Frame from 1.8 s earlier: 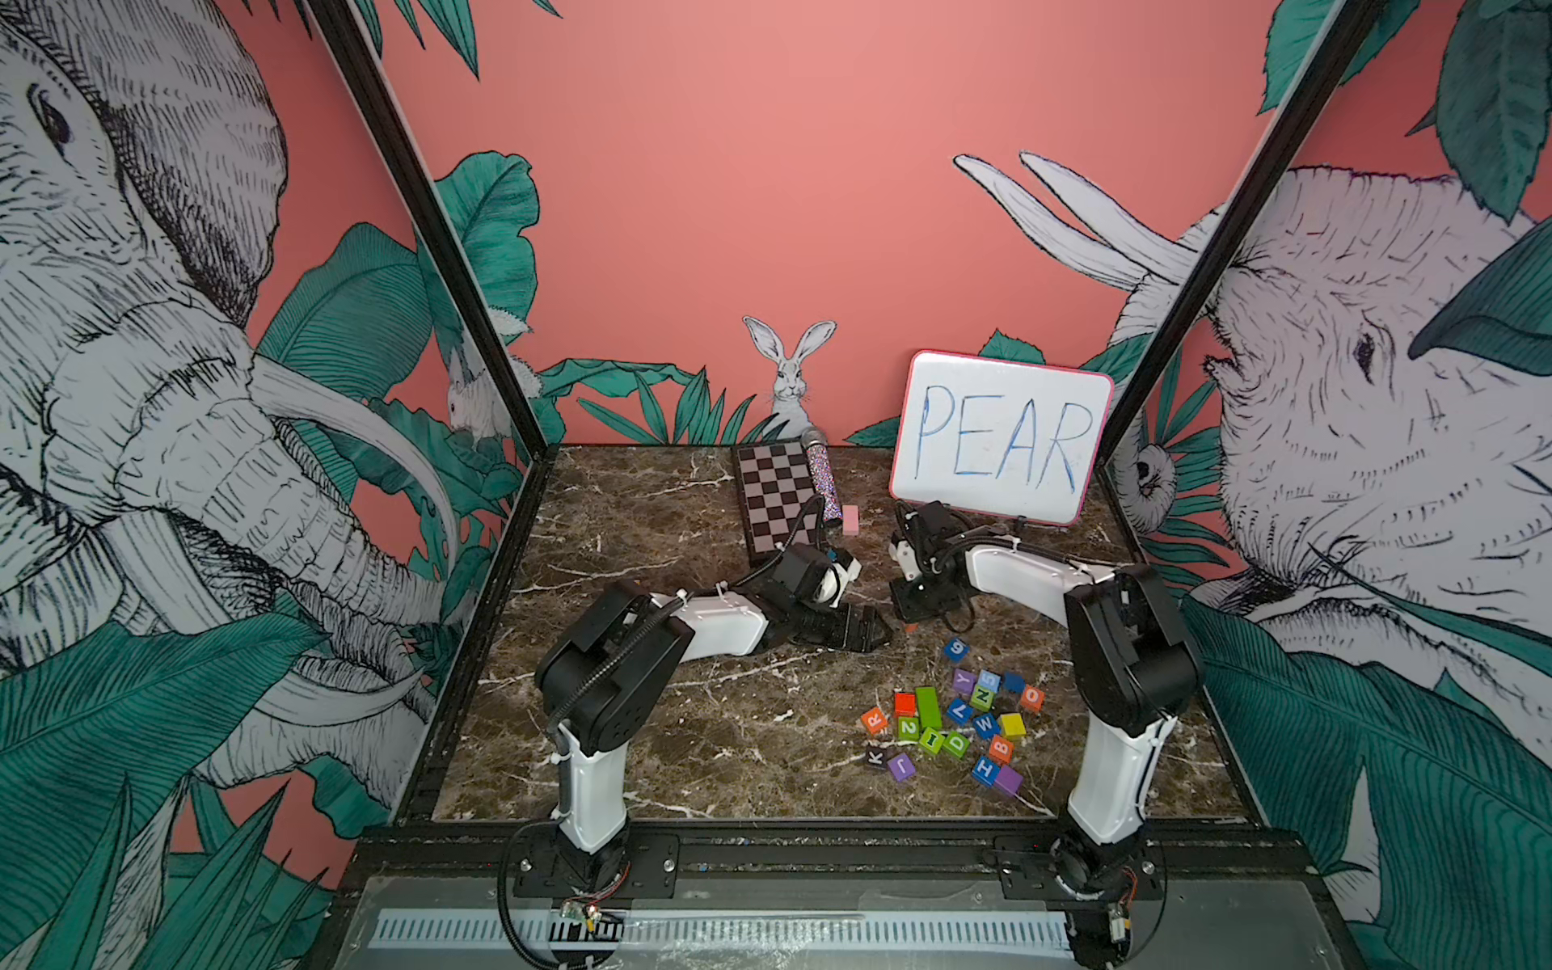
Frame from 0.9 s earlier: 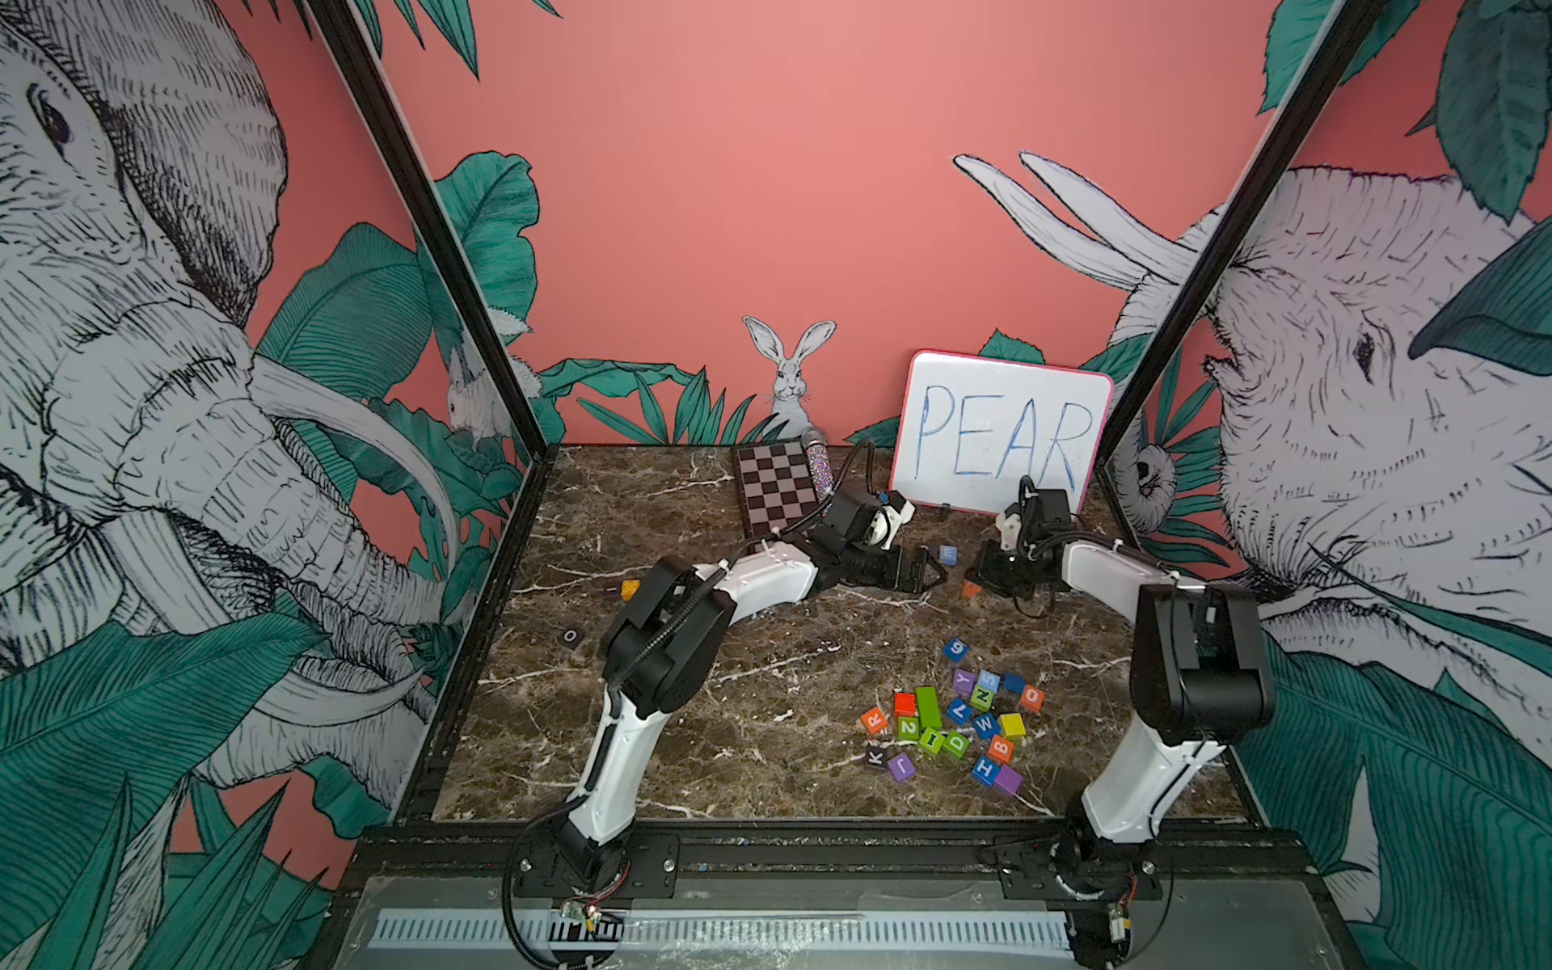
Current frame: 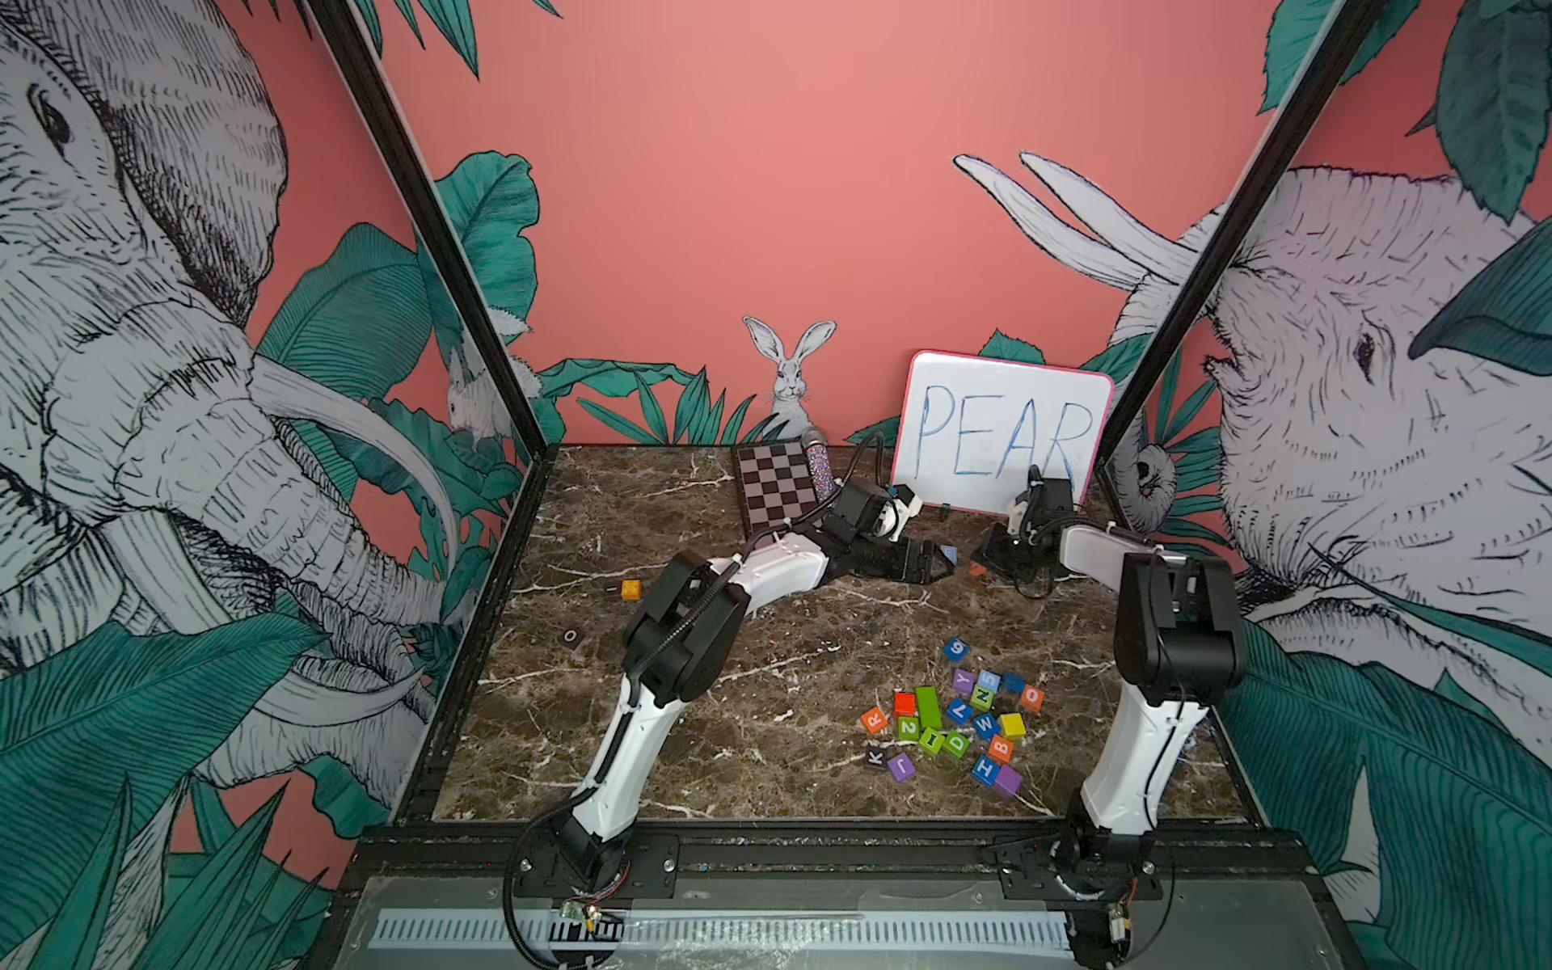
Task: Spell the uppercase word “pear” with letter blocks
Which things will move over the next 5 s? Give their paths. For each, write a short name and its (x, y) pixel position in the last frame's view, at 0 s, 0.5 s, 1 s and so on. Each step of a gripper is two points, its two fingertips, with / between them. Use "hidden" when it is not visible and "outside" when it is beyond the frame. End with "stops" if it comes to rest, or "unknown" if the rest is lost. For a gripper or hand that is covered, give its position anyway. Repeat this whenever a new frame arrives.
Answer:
robot's right gripper: (972, 555)/(979, 560) (970, 547)/(977, 552) (971, 544)/(975, 548) (970, 544)/(980, 552) (956, 527)/(975, 537) (952, 538)/(974, 547) (949, 544)/(973, 552) (955, 546)/(979, 554) (962, 527)/(985, 535) (970, 541)/(993, 548) (970, 550)/(994, 557)

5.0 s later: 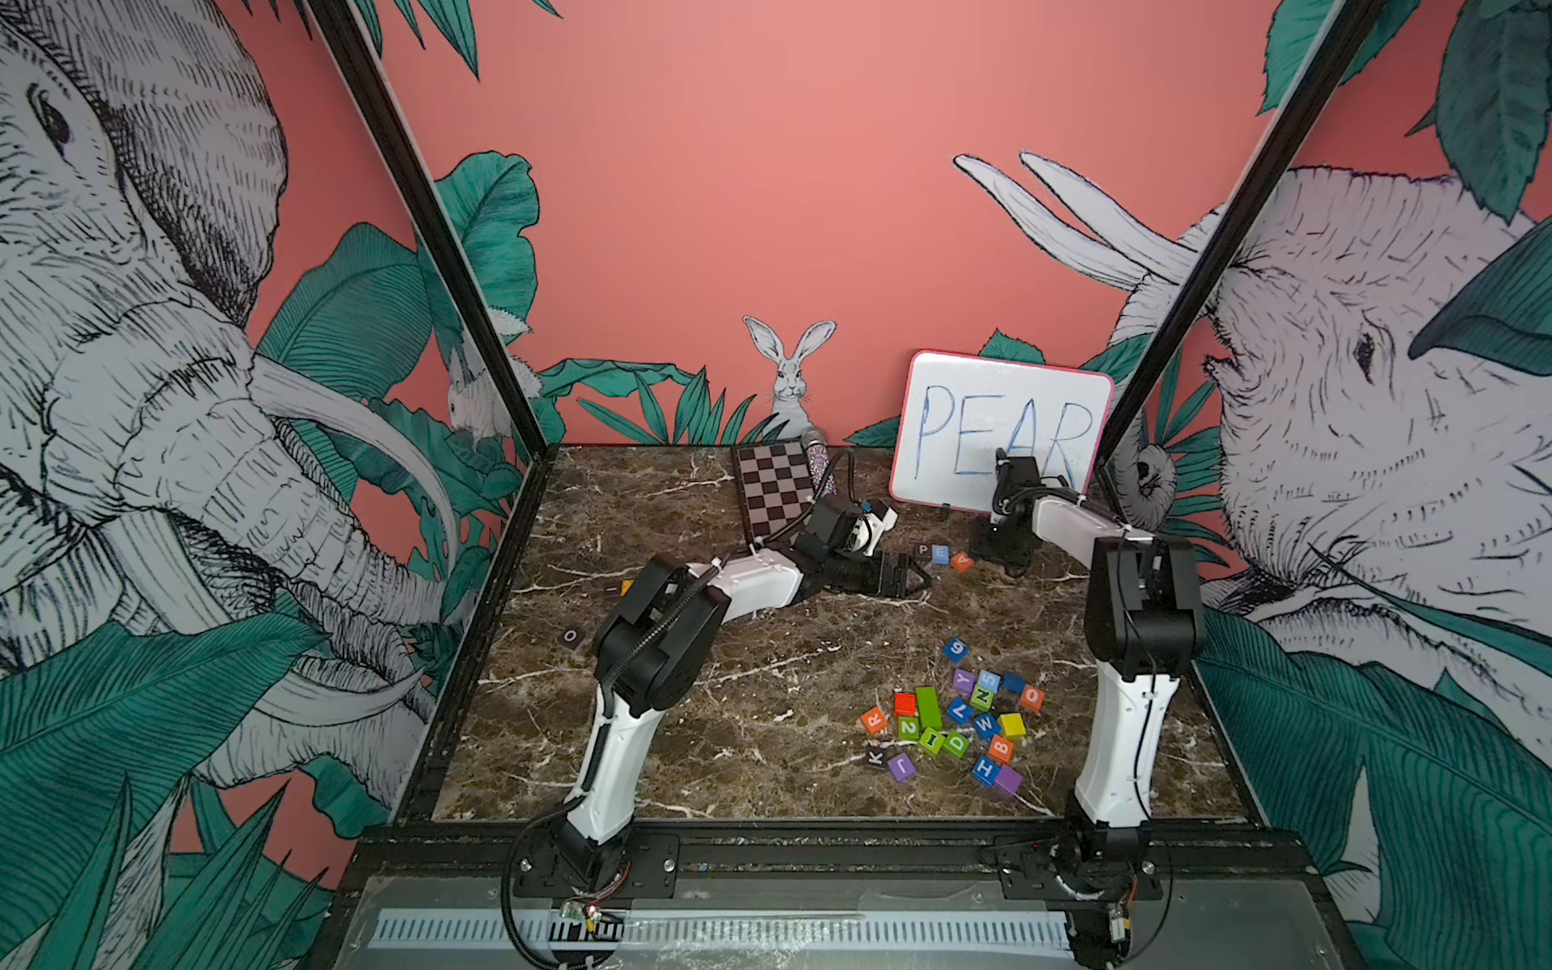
robot's right gripper: (970, 551)/(994, 558) (964, 575)/(988, 582) (958, 564)/(986, 570) (955, 560)/(988, 565) (952, 558)/(986, 555) (947, 558)/(980, 551) (945, 570)/(977, 561) (946, 561)/(975, 553) stops

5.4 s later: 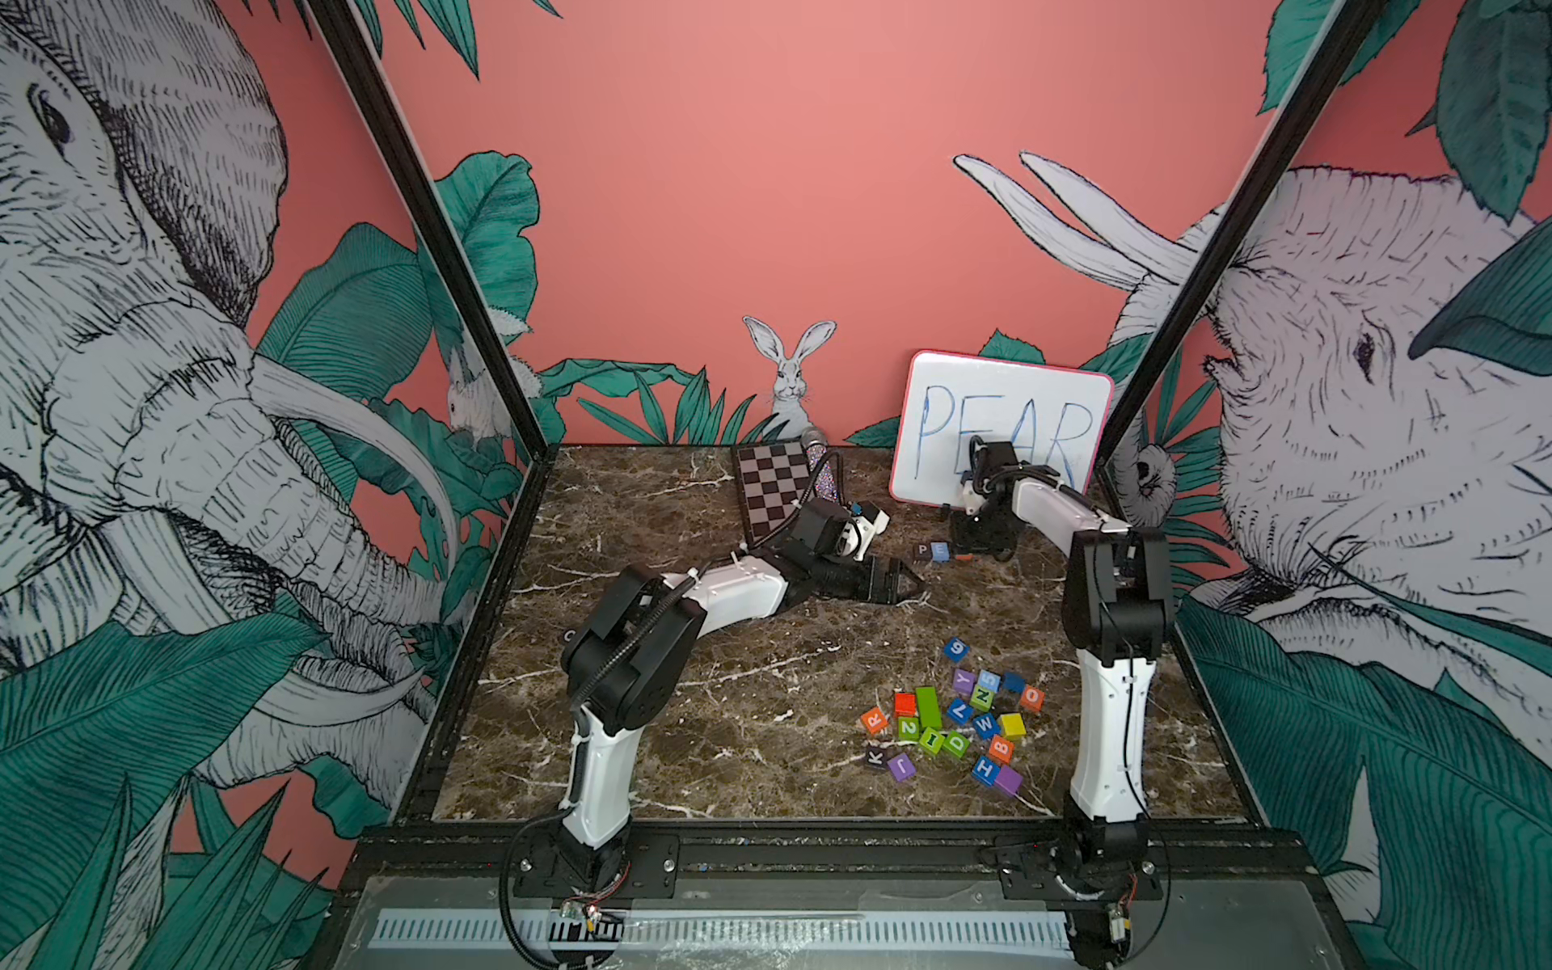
robot's left gripper: (885, 586)/(924, 588) (885, 586)/(924, 589) (884, 588)/(923, 590) (882, 590)/(922, 592) (861, 604)/(903, 608) (820, 651)/(866, 655) (800, 676)/(847, 676) (788, 658)/(833, 650) (781, 653)/(826, 642) (772, 652)/(818, 638) (768, 653)/(813, 639)
robot's right gripper: (951, 549)/(966, 550) (947, 550)/(963, 551) (945, 550)/(965, 552) (950, 548)/(973, 551) (964, 583)/(992, 587) (888, 668)/(914, 653) (881, 717)/(899, 679) (869, 735)/(875, 692) stops

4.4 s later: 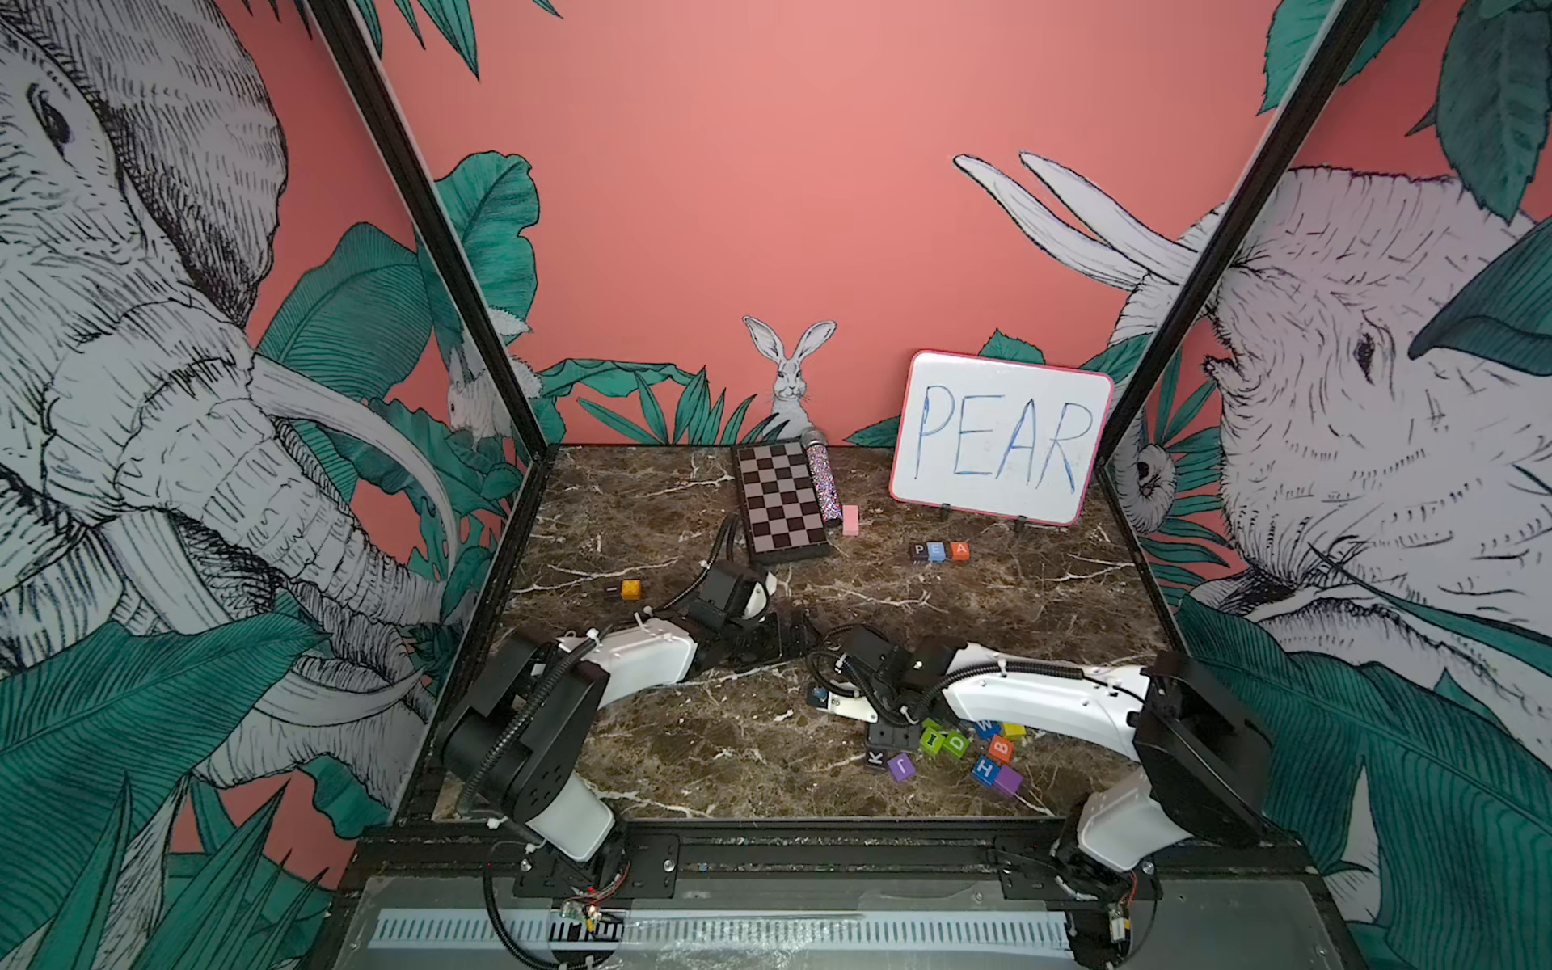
robot's left gripper: (775, 653)/(821, 641) (768, 652)/(813, 638) (766, 655)/(812, 641) (765, 656)/(811, 642) (764, 655)/(809, 641) (761, 653)/(807, 640) (760, 651)/(806, 638) (760, 650)/(807, 637) (759, 634)/(806, 621) (771, 581)/(818, 572) (770, 573)/(818, 566)
robot's right gripper: (876, 736)/(880, 694) (874, 737)/(877, 696) (865, 720)/(870, 686) (864, 730)/(872, 698) (867, 725)/(874, 703) (863, 716)/(870, 696) (863, 716)/(874, 694) (864, 712)/(872, 698) (862, 701)/(870, 688) (861, 663)/(871, 651) (869, 642)/(880, 631)

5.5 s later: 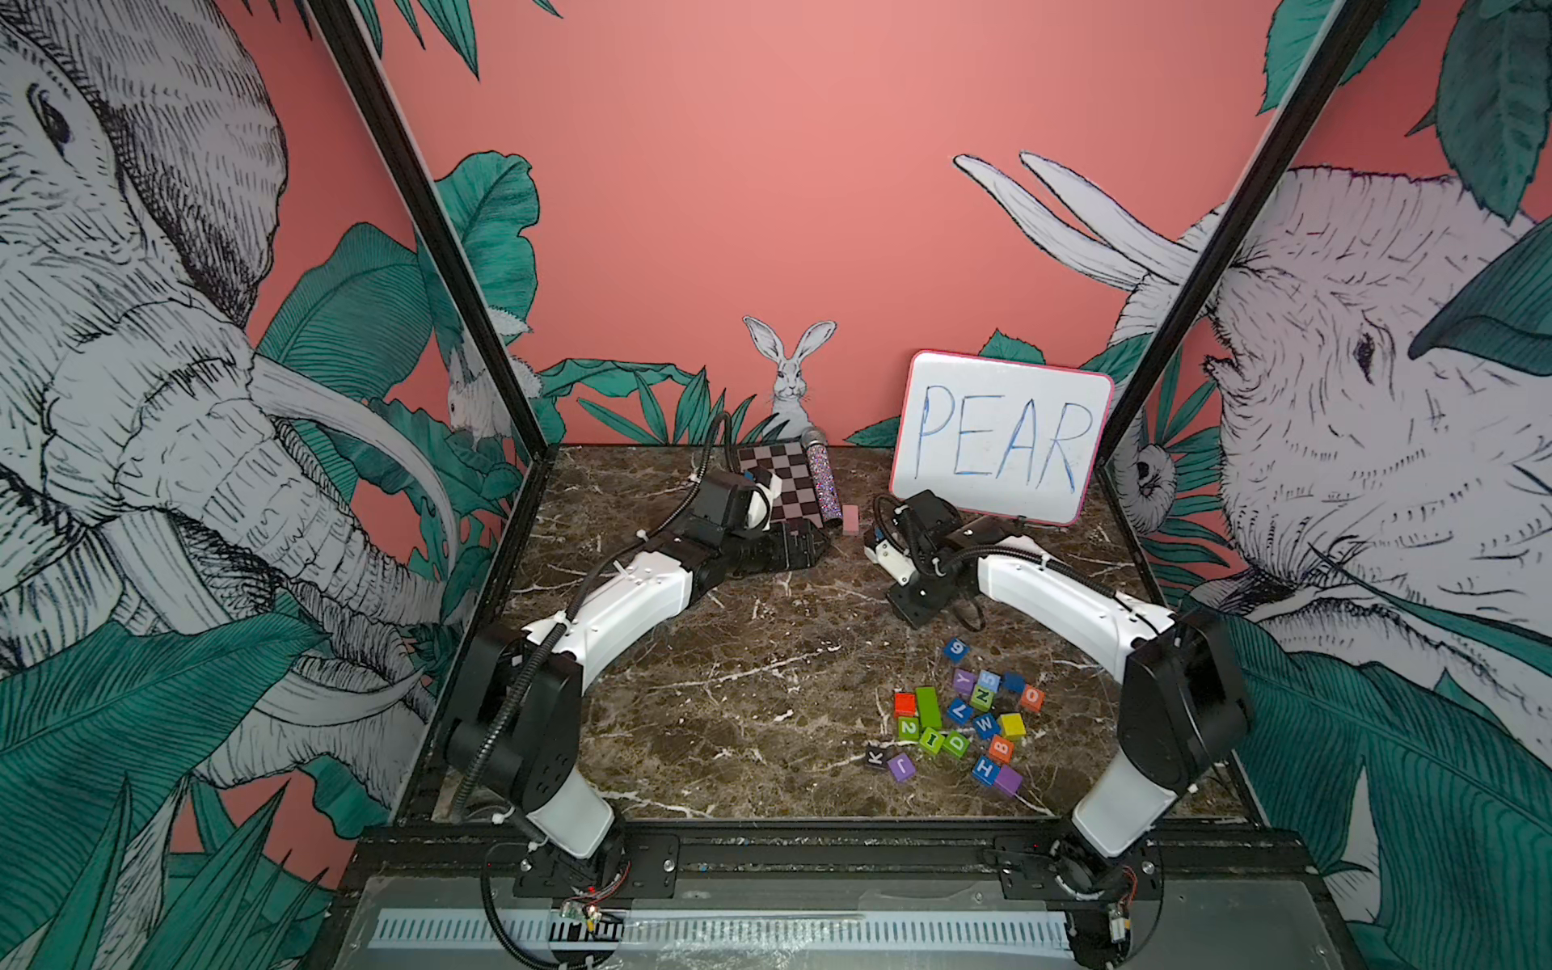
robot's left gripper: (782, 551)/(829, 543) (804, 536)/(849, 528) (822, 528)/(864, 519) (825, 533)/(867, 523) (824, 532)/(865, 522) (821, 534)/(863, 523) (820, 537)/(861, 527) (819, 538)/(861, 528) (818, 544)/(859, 534) (807, 555)/(850, 546) (706, 594)/(762, 602)
robot's right gripper: (895, 612)/(907, 603) (940, 582)/(953, 577) (972, 555)/(986, 551) (982, 547)/(996, 545) (974, 548)/(987, 547) (972, 550)/(986, 550) (972, 547)/(985, 547) (971, 546)/(986, 547) (969, 545)/(987, 545) (971, 534)/(991, 534) (989, 588)/(1015, 586)

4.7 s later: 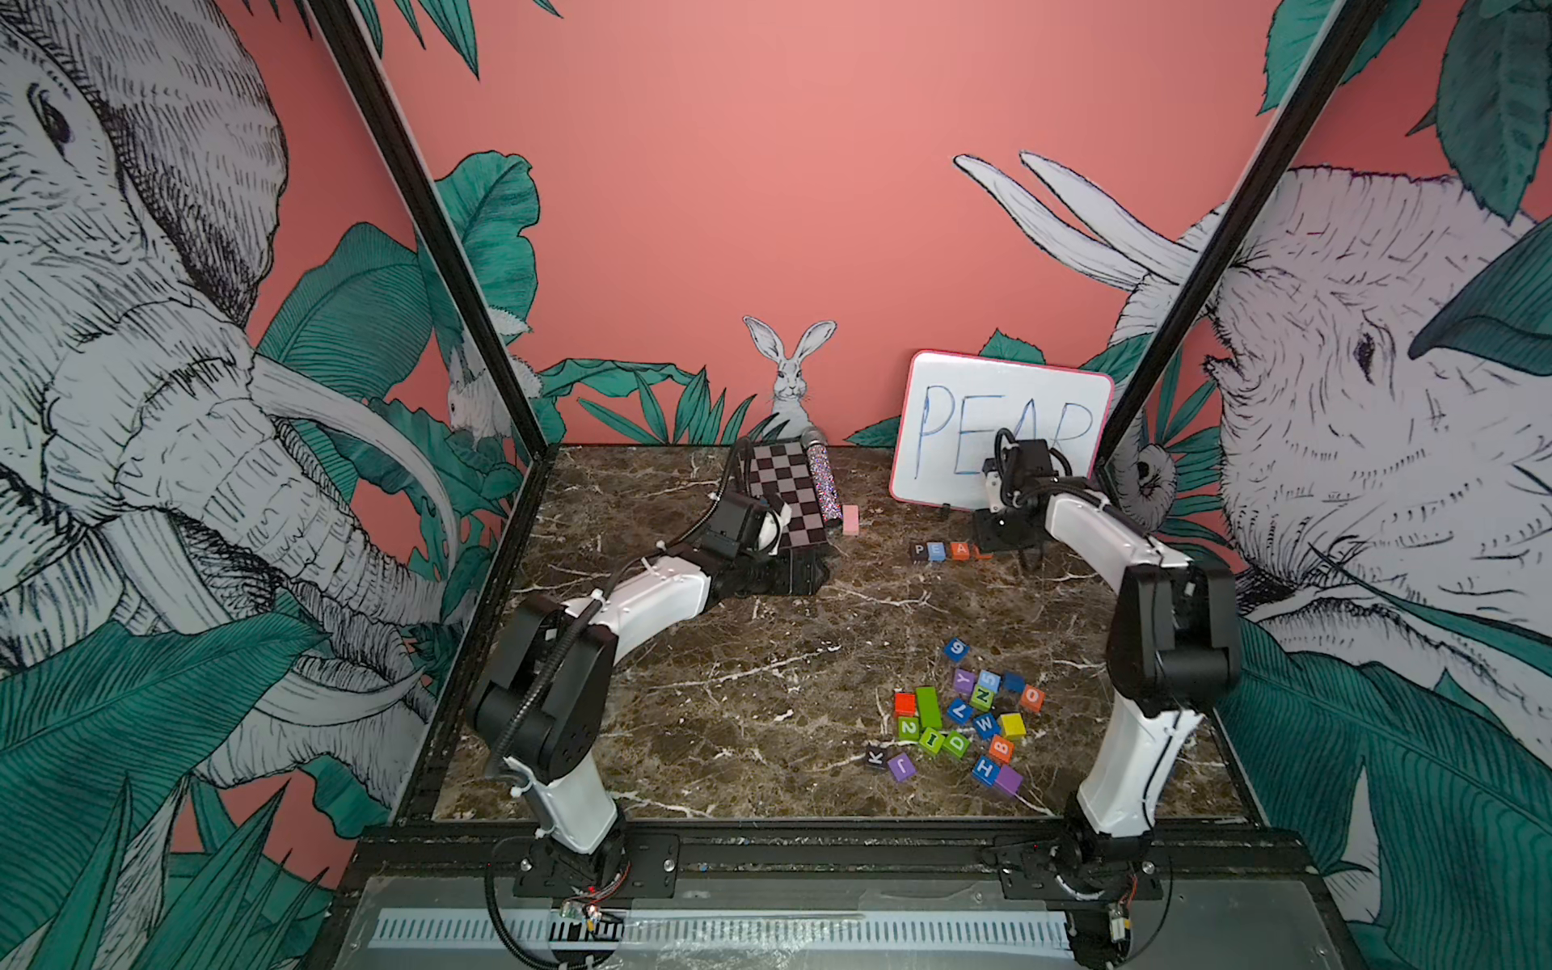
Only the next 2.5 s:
robot's left gripper: (779, 576)/(827, 576) (670, 577)/(728, 587) (635, 567)/(690, 585) (618, 560)/(674, 574) (591, 580)/(650, 581) (592, 578)/(651, 579)
robot's right gripper: (975, 539)/(998, 538) (994, 603)/(1020, 600) (1007, 580)/(1052, 582) stops

